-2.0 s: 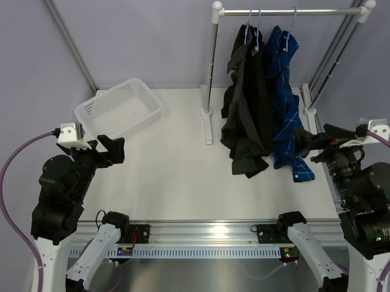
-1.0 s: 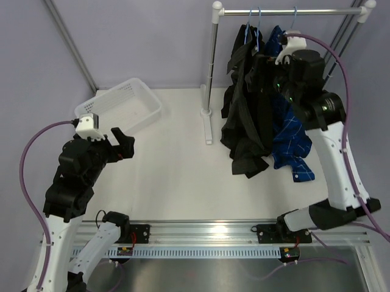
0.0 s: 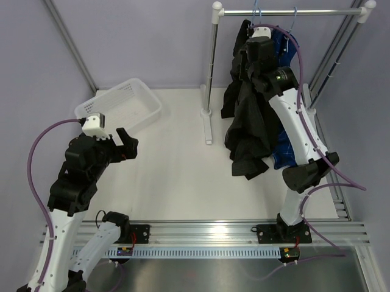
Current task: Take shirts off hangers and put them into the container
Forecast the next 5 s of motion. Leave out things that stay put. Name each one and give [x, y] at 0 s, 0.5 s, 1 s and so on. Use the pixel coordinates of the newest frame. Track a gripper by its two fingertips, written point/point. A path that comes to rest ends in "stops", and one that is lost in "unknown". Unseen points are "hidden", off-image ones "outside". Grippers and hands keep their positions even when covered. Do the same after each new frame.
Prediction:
dark pinstriped shirt: [247, 107] [253, 117] [247, 124] [213, 148] [208, 162] [209, 161] [210, 161] [210, 161] [210, 161] stops
light blue wire hanger: [250, 41] [253, 60] [248, 63] [197, 104] [181, 122] [179, 121] [179, 119] [179, 118] [177, 118] [173, 124] [174, 129]
robot's left gripper: [114, 143]/[137, 140] [116, 139]/[140, 138] [115, 126]/[139, 126] [127, 112]/[149, 116] [172, 107]/[191, 112] [185, 102]/[185, 102] [176, 96]/[177, 96] [179, 98]/[180, 98] [176, 97]/[176, 97] [164, 105]/[164, 105] [161, 109]/[162, 109]
robot's right gripper: [247, 69]/[247, 69] [262, 98]/[262, 98] [260, 104]/[260, 104] [212, 143]/[212, 143] [200, 147]/[200, 146] [200, 146]/[200, 146] [209, 132]/[227, 123] [195, 137]/[212, 135] [194, 133]/[197, 133] [222, 130]/[222, 130] [237, 132]/[237, 132]

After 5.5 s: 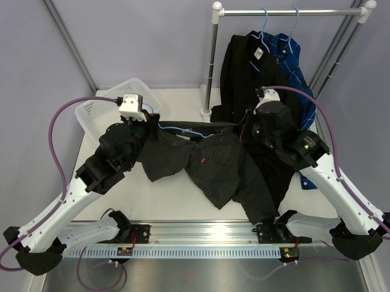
dark pinstriped shirt: [210, 164] [210, 167] [206, 168] [200, 170] [200, 170] [200, 170] [200, 170] [213, 158] [215, 164] [216, 169] [216, 169]
light blue wire hanger: [175, 133] [179, 133] [190, 131] [190, 132] [196, 138] [196, 139] [212, 140] [250, 111] [238, 125] [225, 138] [223, 138]
robot's left gripper: [156, 114]/[156, 114] [154, 113]/[154, 113] [171, 106]/[171, 106] [170, 106]/[171, 106] [182, 111]/[182, 111] [183, 110]/[183, 110] [162, 108]/[184, 113] [141, 134]/[164, 134] [168, 131]/[187, 134] [169, 146]/[182, 150] [183, 143]/[189, 145]
robot's right gripper: [237, 129]/[237, 129] [235, 143]/[235, 143] [223, 160]/[234, 160] [254, 141]/[275, 137] [216, 146]/[231, 135] [210, 144]/[210, 144] [230, 152]/[230, 152] [264, 130]/[264, 130] [249, 157]/[249, 157] [242, 150]/[242, 150] [239, 150]/[239, 150]

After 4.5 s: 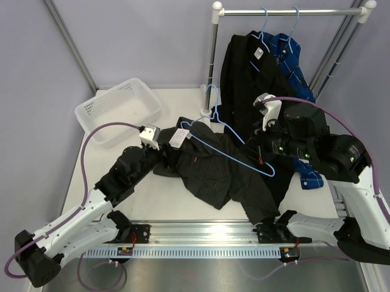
dark pinstriped shirt: [216, 169] [216, 169] [215, 167] [214, 166] [214, 166] [214, 166] [214, 166] [213, 166] [208, 171] [169, 142] [115, 84]
light blue wire hanger: [225, 138] [223, 138] [220, 137] [252, 100] [246, 62] [244, 50] [234, 58] [239, 58] stops
robot's left gripper: [169, 146]/[182, 150] [184, 143]/[189, 145] [194, 126]/[195, 127] [146, 117]/[169, 121] [149, 144]/[171, 146] [154, 147]/[175, 149] [174, 145]/[194, 149] [189, 150]/[208, 153] [196, 158]/[197, 158] [161, 106]/[161, 106] [79, 34]/[80, 34]
robot's right gripper: [242, 150]/[242, 150] [239, 150]/[239, 150] [232, 151]/[232, 151] [264, 125]/[264, 125] [250, 73]/[250, 73] [247, 62]/[247, 62] [233, 84]/[251, 81] [258, 112]/[284, 109] [256, 142]/[279, 137] [253, 151]/[274, 144] [249, 149]/[270, 143]

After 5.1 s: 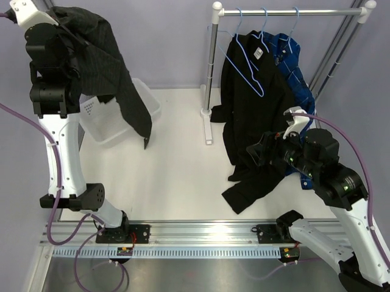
dark pinstriped shirt: [101, 68] [101, 74] [112, 95] [122, 116] [121, 117] [121, 119] [121, 116] [120, 114] [120, 114] [114, 116] [111, 118]
robot's left gripper: [69, 30]/[69, 30] [49, 15]/[49, 15] [102, 89]/[102, 89] [118, 109]/[123, 107] [112, 95]/[132, 87] [135, 139]/[149, 135] [139, 126]/[142, 125] [132, 100]/[132, 100] [127, 103]/[127, 103] [113, 113]/[128, 105] [83, 92]/[107, 84]
robot's right gripper: [248, 148]/[268, 143] [240, 146]/[260, 141] [237, 149]/[256, 143] [236, 149]/[255, 144] [237, 149]/[256, 143] [237, 152]/[255, 145] [238, 153]/[257, 146] [238, 151]/[256, 145] [239, 147]/[258, 142] [241, 147]/[262, 141] [263, 138]/[288, 136]

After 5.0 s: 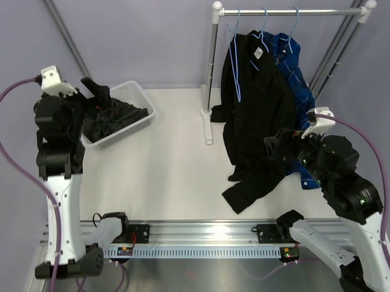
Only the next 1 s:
robot's left gripper: [82, 95]/[107, 87] [86, 141]/[112, 135] [87, 165]/[112, 158]
robot's right gripper: [266, 138]/[290, 136] [295, 145]/[322, 145] [298, 150]/[325, 150]

